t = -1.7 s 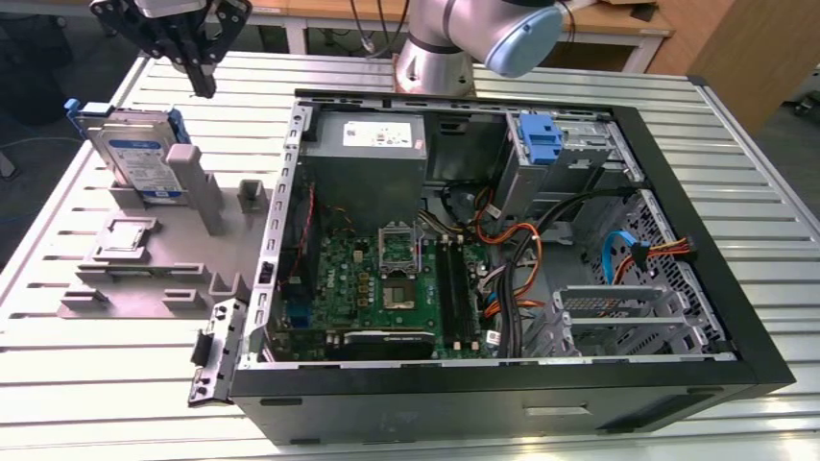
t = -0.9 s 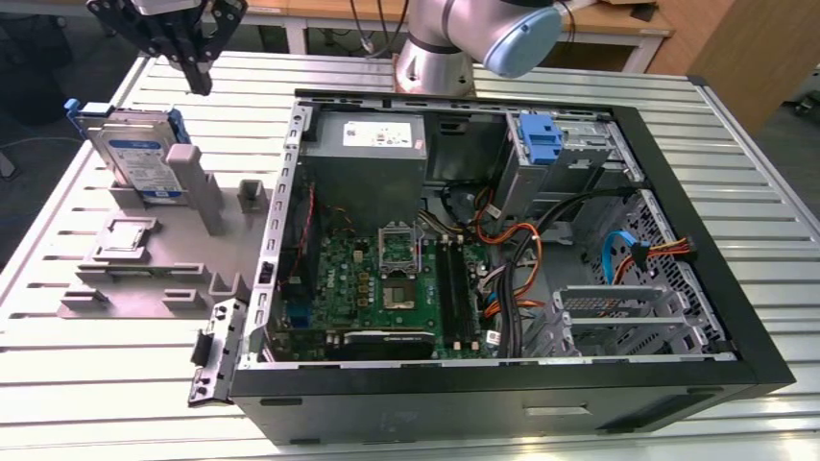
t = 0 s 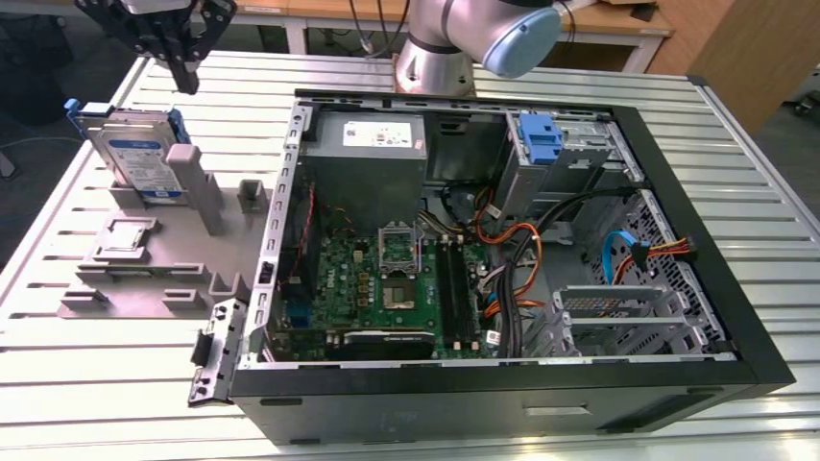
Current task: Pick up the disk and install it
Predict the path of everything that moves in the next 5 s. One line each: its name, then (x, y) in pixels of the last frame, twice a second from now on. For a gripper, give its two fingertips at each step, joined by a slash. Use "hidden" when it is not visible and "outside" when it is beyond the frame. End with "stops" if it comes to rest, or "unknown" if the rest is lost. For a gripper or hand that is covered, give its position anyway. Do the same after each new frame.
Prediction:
black robot gripper: (184, 92)/(193, 92) (182, 91)/(191, 91) (178, 89)/(187, 89) (170, 89)/(179, 89) (159, 88)/(168, 88) (146, 88)/(155, 88) (133, 88)/(142, 88) (120, 88)/(129, 88) (107, 88)/(116, 88) (98, 88)/(107, 88) (93, 88)/(102, 88)

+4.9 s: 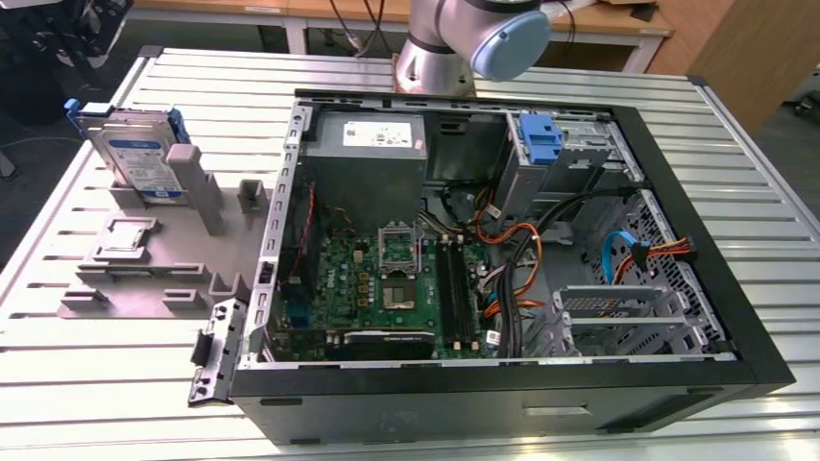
black robot gripper: (94, 88)/(102, 88) (90, 88)/(98, 88) (86, 87)/(95, 87) (83, 86)/(92, 86) stops

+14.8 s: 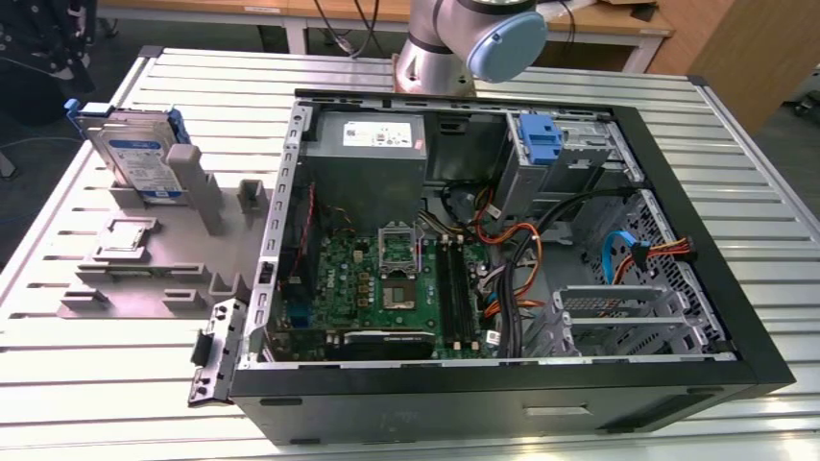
black robot gripper: (86, 88)/(87, 93) (86, 89)/(86, 94) (86, 89)/(85, 94) (86, 89)/(84, 95) (86, 90)/(83, 95) (86, 90)/(83, 95) (86, 89)/(82, 96) (88, 87)/(80, 99) (92, 84)/(76, 103) (95, 81)/(72, 108) (99, 79)/(69, 112)

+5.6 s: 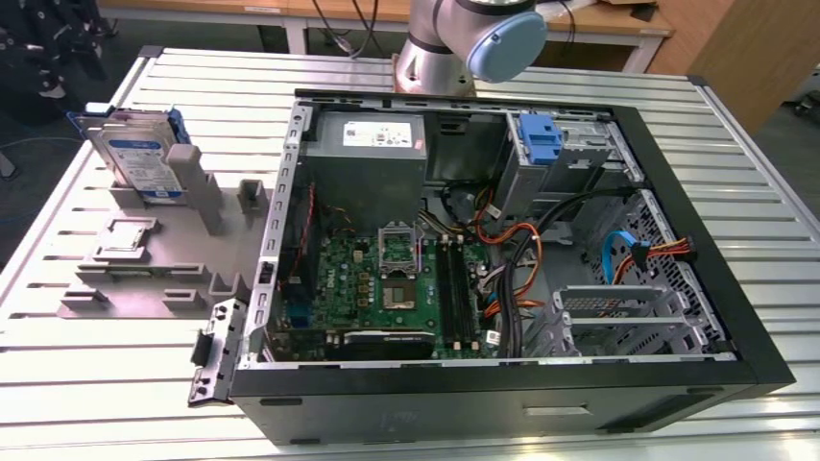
black robot gripper: (99, 81)/(72, 117) (100, 85)/(76, 121) (102, 89)/(80, 126) (105, 93)/(84, 130) (108, 98)/(88, 134) (111, 102)/(92, 138) (114, 106)/(96, 142) (114, 107)/(97, 144) stops

